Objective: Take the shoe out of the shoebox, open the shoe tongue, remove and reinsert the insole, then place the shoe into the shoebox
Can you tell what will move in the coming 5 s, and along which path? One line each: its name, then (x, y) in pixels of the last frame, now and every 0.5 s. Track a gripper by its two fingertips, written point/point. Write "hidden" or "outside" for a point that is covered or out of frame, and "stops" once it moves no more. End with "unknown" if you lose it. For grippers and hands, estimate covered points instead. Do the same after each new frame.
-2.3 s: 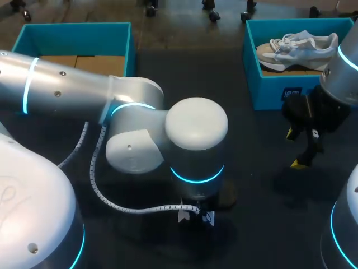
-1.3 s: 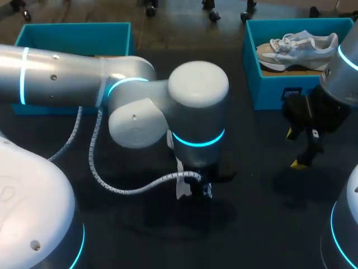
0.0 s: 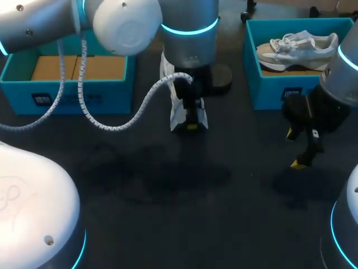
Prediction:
white sneaker with black logo: (185, 90) (158, 43) (120, 26) (101, 16) (92, 11) (77, 9) (76, 9) (75, 13) (74, 18) (72, 22) (73, 29)
robot's left gripper: (191, 122)/(192, 127) (159, 72)/(159, 77) (120, 47)/(120, 52) (105, 35)/(105, 39) (85, 24)/(84, 29) (62, 25)/(59, 29) (57, 23)/(53, 27) (37, 22)/(31, 24) (32, 21)/(26, 22) (29, 23)/(23, 24) (28, 31)/(22, 31)

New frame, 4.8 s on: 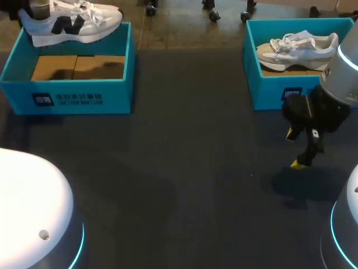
white sneaker with black logo: (71, 24) (76, 36) (74, 45) (74, 49) (76, 54) (76, 64) (75, 74) (77, 81) stops
robot's left gripper: (27, 26)/(21, 26) (34, 36)/(28, 36) (35, 46)/(29, 45) (31, 47)/(25, 47) (35, 57)/(29, 56) (36, 62)/(31, 62) (33, 76)/(28, 75) (37, 84)/(31, 84) (40, 87)/(34, 86) (45, 87)/(34, 86) (52, 77)/(28, 76)

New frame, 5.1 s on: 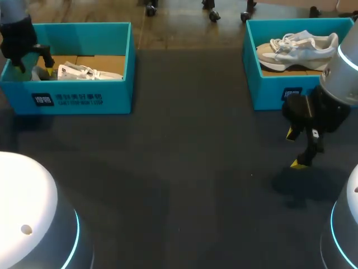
robot's left gripper: (50, 74)/(26, 73) (38, 62)/(11, 62) (23, 70)/outside (17, 75)/outside stops
robot's right gripper: (295, 167)/(290, 142) (295, 167)/(290, 142) (295, 167)/(290, 142) (295, 167)/(290, 142) (301, 135)/(309, 115) (307, 110)/(325, 98) (316, 87)/(339, 79) (321, 54)/(350, 51) (331, 37)/outside (329, 30)/(356, 24) (327, 28)/(354, 21)

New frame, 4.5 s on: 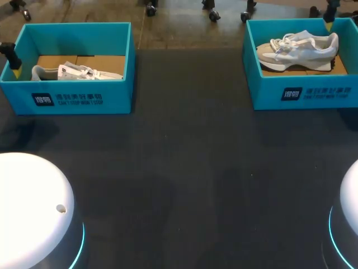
white and beige sneaker: (299, 53) (299, 53) (299, 53) (299, 53) (299, 53) (299, 53) (299, 53) (299, 53) (299, 53) (299, 49) (299, 43)
robot's right gripper: (329, 30)/(356, 24) (327, 28)/(354, 21) (328, 28)/(355, 20) (323, 30)/(348, 23) (320, 37)/(345, 31) (322, 41)/(345, 37) (326, 45)/(345, 42) (322, 50)/(343, 47) (319, 55)/(338, 54) (319, 58)/(336, 57) (325, 56)/(331, 56)

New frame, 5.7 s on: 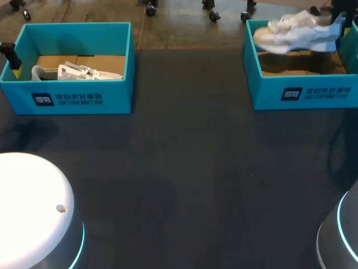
white and beige sneaker: (299, 34) (306, 26) (311, 18) (313, 8) (312, 3) (299, 13) (286, 23) (257, 54) (234, 82) (218, 102) (190, 133)
robot's right gripper: (337, 36)/(343, 35) (348, 24)/(353, 23) (351, 23)/(357, 22) outside outside (340, 16)/(347, 16) (339, 20)/(345, 20) (312, 62)/(318, 61) (292, 80)/(298, 80) (262, 111)/(269, 111) (224, 149)/(230, 150)

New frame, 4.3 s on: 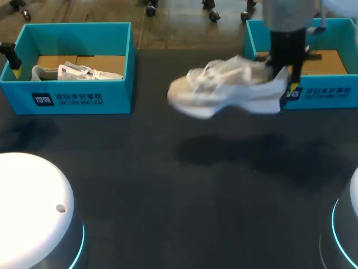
white and beige sneaker: (229, 89) (201, 121) (174, 152) (161, 171) (157, 182) (154, 191) (157, 191) stops
robot's right gripper: (285, 88)/(291, 88) (237, 140)/(243, 141) (226, 150)/(232, 150) (209, 175)/(215, 175) (201, 185)/(207, 184) (207, 187)/(213, 187) (206, 186)/(217, 186) (190, 173)/(223, 173) (194, 162)/(226, 155) (211, 160)/(238, 148) (224, 167)/(241, 148)

